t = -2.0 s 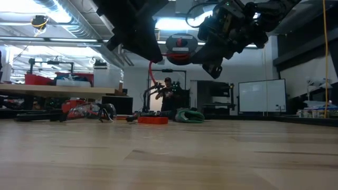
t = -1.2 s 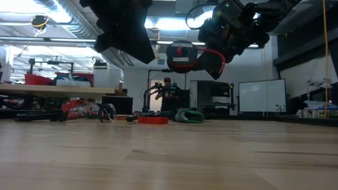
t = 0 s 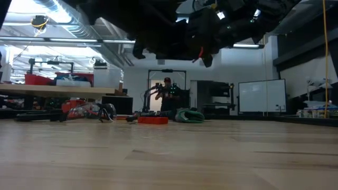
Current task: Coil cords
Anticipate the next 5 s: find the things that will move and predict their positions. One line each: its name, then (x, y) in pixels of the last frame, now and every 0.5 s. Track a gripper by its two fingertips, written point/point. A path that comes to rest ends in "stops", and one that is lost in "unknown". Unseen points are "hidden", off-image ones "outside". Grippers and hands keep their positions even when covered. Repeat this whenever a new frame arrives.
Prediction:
black spool: hidden hidden hidden hidden (175, 34) (190, 56) (205, 68) (210, 75) (201, 74) (183, 62) (180, 27)
red cord: (201, 51) hidden hidden hidden (176, 36) (188, 62) (207, 71) (226, 81) (245, 94) (244, 91) (197, 78)
robot's left gripper: (193, 58)/(197, 57) (194, 54)/(198, 54) (195, 57)/(199, 57) (197, 55)/(197, 55) (184, 67)/(184, 67) (178, 70)/(178, 70) (168, 71)/(169, 71) (166, 65)/(167, 65) (169, 76)/(171, 76) (178, 83)/(190, 74) (183, 79)/(193, 73)
robot's right gripper: (178, 52)/(178, 52) (176, 49)/(176, 49) (175, 45)/(175, 45) (176, 46)/(176, 46) (185, 50)/(185, 50) (202, 67)/(202, 67) (220, 81)/(220, 82) (225, 85)/(225, 85) (220, 85)/(220, 85) (194, 71)/(194, 71) (175, 33)/(175, 33)

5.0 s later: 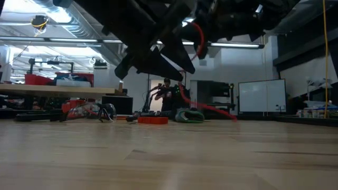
black spool: (180, 27) (182, 4) hidden hidden (234, 19) (238, 7) (239, 7) (247, 3) (259, 4) (265, 12) (261, 1)
red cord: (197, 78) (207, 69) (238, 63) (264, 66) (277, 74) (280, 72) (287, 75) (289, 69) (297, 64) (293, 70) (277, 63)
robot's left gripper: (183, 79)/(193, 73) (178, 82)/(187, 78) (150, 64)/(157, 61) (144, 69)/(150, 67) (144, 69)/(151, 66) (144, 69)/(151, 66) (144, 69)/(151, 66) (144, 69)/(151, 66) (168, 52)/(176, 47) (179, 44)/(188, 37) (216, 48)/(225, 40)
robot's right gripper: (175, 33)/(175, 33) (183, 12)/(183, 12) (203, 4)/(203, 4) (227, 16)/(227, 16) (248, 36)/(248, 36) (245, 22)/(245, 22) (250, 27)/(250, 27) (261, 15)/(261, 15) (267, 24)/(267, 24) (272, 29)/(272, 29) (260, 10)/(260, 10)

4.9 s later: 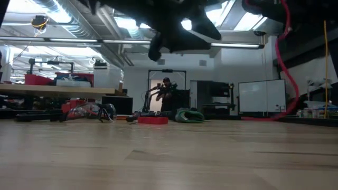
black spool: (261, 1) hidden hidden hidden hidden (245, 10) (250, 30) (249, 46) (252, 54) (254, 61) (249, 63)
red cord: (281, 64) (260, 62) (248, 62) (249, 60) (242, 61) (240, 65) (232, 74) (222, 77) (221, 81) (221, 83) (229, 76)
robot's left gripper: (210, 47)/(220, 39) (232, 40)/(240, 30) (238, 35)/(246, 25) (235, 46)/(244, 37) (236, 49)/(236, 49) (226, 67)/(226, 67) (202, 74)/(202, 74) (200, 65)/(200, 65) (197, 68)/(197, 68) (199, 65)/(199, 65) (215, 44)/(215, 44)
robot's right gripper: (263, 14)/(263, 14) (252, 5)/(252, 5) (238, 3)/(238, 3) outside outside (243, 17)/(242, 17) (258, 53)/(258, 53) (254, 62)/(254, 62) (257, 65)/(257, 65) (264, 77)/(264, 77) (258, 77)/(258, 77)

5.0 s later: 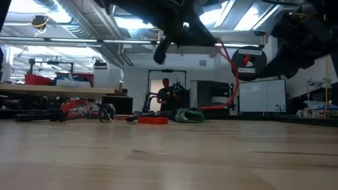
black spool: (249, 63) (244, 67) (232, 66) (221, 54) (219, 48) (219, 45) (219, 41) (221, 46) (221, 47) (220, 43) (221, 44)
red cord: (229, 76) (234, 63) (247, 64) (253, 67) (250, 67) (247, 67) (243, 67) (244, 68) (237, 66) (240, 56) (239, 51)
robot's left gripper: (215, 44)/(215, 44) (223, 27)/(223, 27) (241, 35)/(241, 35) (251, 34)/(251, 34) (236, 49)/(236, 49) (238, 42)/(238, 42) (238, 42)/(238, 42) (241, 41)/(241, 41) (241, 42)/(243, 39) (241, 44)/(250, 36) (231, 56)/(238, 50)
robot's right gripper: (258, 77)/(258, 77) (253, 79)/(253, 79) (240, 81)/(240, 81) (228, 66)/(228, 66) (227, 54)/(227, 54) (227, 54)/(227, 54) (227, 52)/(227, 52) (233, 62)/(233, 62) (232, 61)/(232, 61) (228, 54)/(228, 54) (230, 58)/(230, 58)

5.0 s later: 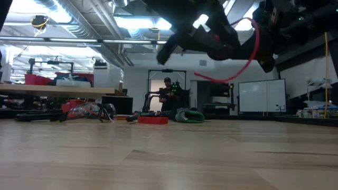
black spool: (221, 44) (235, 30) (257, 15) (262, 9) (263, 6) (260, 8) (245, 20) (199, 43) (179, 47) (187, 40) (198, 30)
red cord: (239, 51) (267, 36) (295, 29) (301, 26) (301, 24) (300, 25) (285, 35) (231, 59) (204, 64) (212, 59) (225, 45)
robot's left gripper: (231, 56)/(238, 50) (196, 56)/(201, 52) (212, 45)/(224, 32) (231, 22)/(245, 4) (236, 17)/(244, 6) (240, 12)/(240, 12) (231, 23)/(231, 23) (185, 37)/(185, 37) (168, 43)/(168, 43) (177, 36)/(177, 36) (187, 27)/(187, 27)
robot's right gripper: (230, 58)/(230, 58) (242, 53)/(242, 53) (269, 35)/(269, 35) (270, 34)/(270, 34) (268, 26)/(268, 27) (267, 29)/(267, 29) (261, 36)/(256, 42) (244, 44)/(237, 54) (242, 46)/(236, 56) (234, 51)/(231, 59) (235, 54)/(232, 61)

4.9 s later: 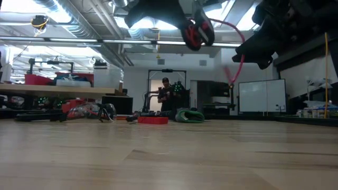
black spool: (198, 30) (200, 28) (201, 27) (202, 26) (206, 21) (208, 19) (213, 12) (216, 10) (223, 15) (227, 16) (220, 20)
red cord: (224, 46) (225, 43) (227, 42) (228, 41) (231, 37) (232, 36) (232, 41) (226, 46) (221, 48) stops
robot's left gripper: (186, 28)/(186, 28) (187, 26)/(187, 26) (189, 25)/(189, 25) (189, 25)/(189, 25) (194, 20)/(194, 20) (195, 18)/(195, 18) (200, 11)/(200, 11) (200, 9)/(200, 9) (212, 15)/(212, 15) (214, 18)/(214, 18) (206, 21)/(206, 21)
robot's right gripper: (235, 54)/(232, 61) (241, 67)/(239, 73) (239, 66)/(238, 69) (240, 63)/(237, 71) (239, 63)/(237, 68) (238, 65)/(238, 66) (237, 71)/(237, 72) (225, 79)/(225, 79) (219, 76)/(219, 76) (218, 69)/(218, 70) (220, 72)/(220, 72)

